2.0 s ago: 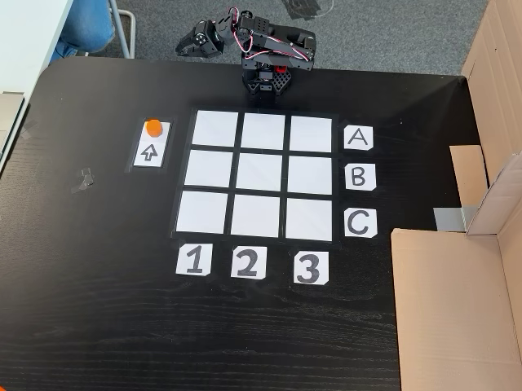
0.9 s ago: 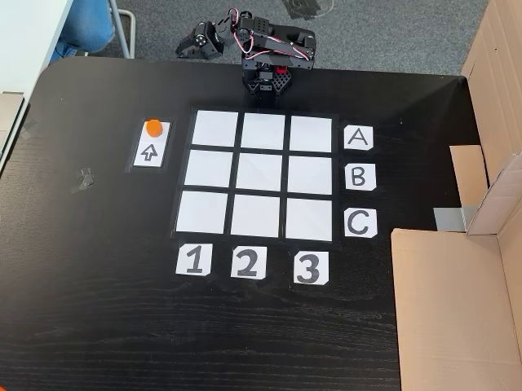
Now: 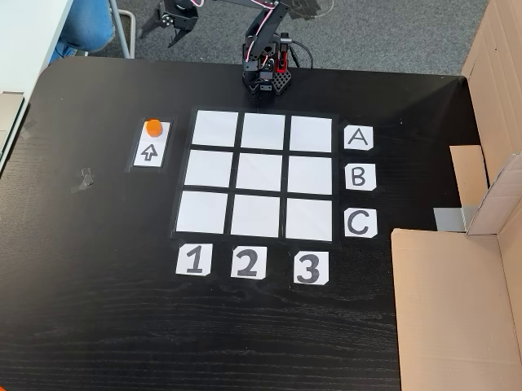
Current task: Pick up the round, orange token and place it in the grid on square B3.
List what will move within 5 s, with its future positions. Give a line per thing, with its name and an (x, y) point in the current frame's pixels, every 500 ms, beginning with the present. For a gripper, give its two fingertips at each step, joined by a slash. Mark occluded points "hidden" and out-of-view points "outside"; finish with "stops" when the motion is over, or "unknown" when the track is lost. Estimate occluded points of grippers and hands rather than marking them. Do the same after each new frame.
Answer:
round orange token: (154, 128) (154, 128) (154, 128) (154, 128) (154, 128) (154, 128) (154, 128) (152, 127) (168, 120) (240, 127) (286, 143)
gripper: (166, 48)/(146, 44) (159, 54)/(114, 64) (157, 78)/(117, 100) (160, 97)/(126, 125) (162, 112)/(128, 141) (163, 117)/(130, 148) (159, 128)/(140, 145) (157, 129)/(150, 134) (165, 120)/(160, 125) (235, 128)/(235, 132) (295, 140)/(299, 145)

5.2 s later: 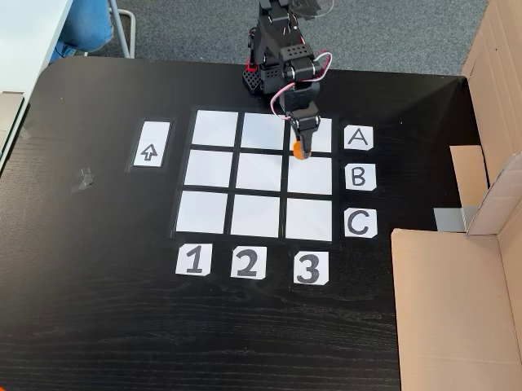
round orange token: (302, 150) (303, 160) (305, 165) stops
gripper: (300, 147)/(303, 154) (301, 158)/(304, 165) (303, 161)/(306, 168) (303, 160)/(311, 184) (303, 140)/(313, 152) (205, 101)/(197, 90) (172, 47)/(171, 46) (178, 41)/(178, 41) stops

